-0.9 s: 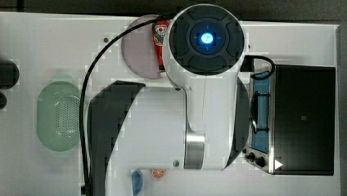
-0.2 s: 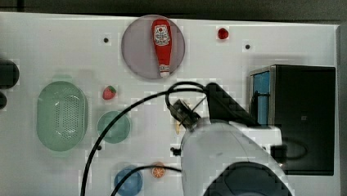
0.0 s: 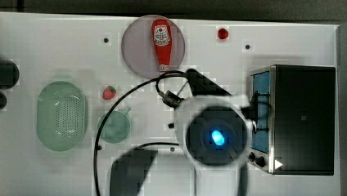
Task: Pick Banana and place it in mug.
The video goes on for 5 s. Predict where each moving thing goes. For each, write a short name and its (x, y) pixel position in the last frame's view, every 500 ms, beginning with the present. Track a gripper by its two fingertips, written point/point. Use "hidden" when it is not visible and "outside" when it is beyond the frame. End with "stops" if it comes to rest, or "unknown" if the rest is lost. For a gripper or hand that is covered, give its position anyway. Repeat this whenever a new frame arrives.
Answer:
peeled yellow toy banana: hidden hidden hidden hidden hidden hidden hidden (136, 125) (112, 128) (114, 123) hidden
gripper: (206, 123)/(177, 102) (197, 128)/(172, 128) (192, 117)/(172, 124) (191, 117)/(179, 121) (188, 116)/(179, 119) (194, 119)/(183, 123) (185, 111)/(171, 116) (139, 129)/(125, 132) (113, 132)/(101, 133) (114, 124)/(100, 126) (126, 126)/(101, 126)

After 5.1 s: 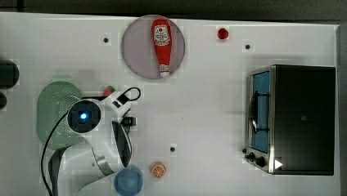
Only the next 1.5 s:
gripper: (127, 123)/(102, 124) (144, 105)/(115, 102) (189, 114)/(155, 100) (232, 132)/(204, 105)

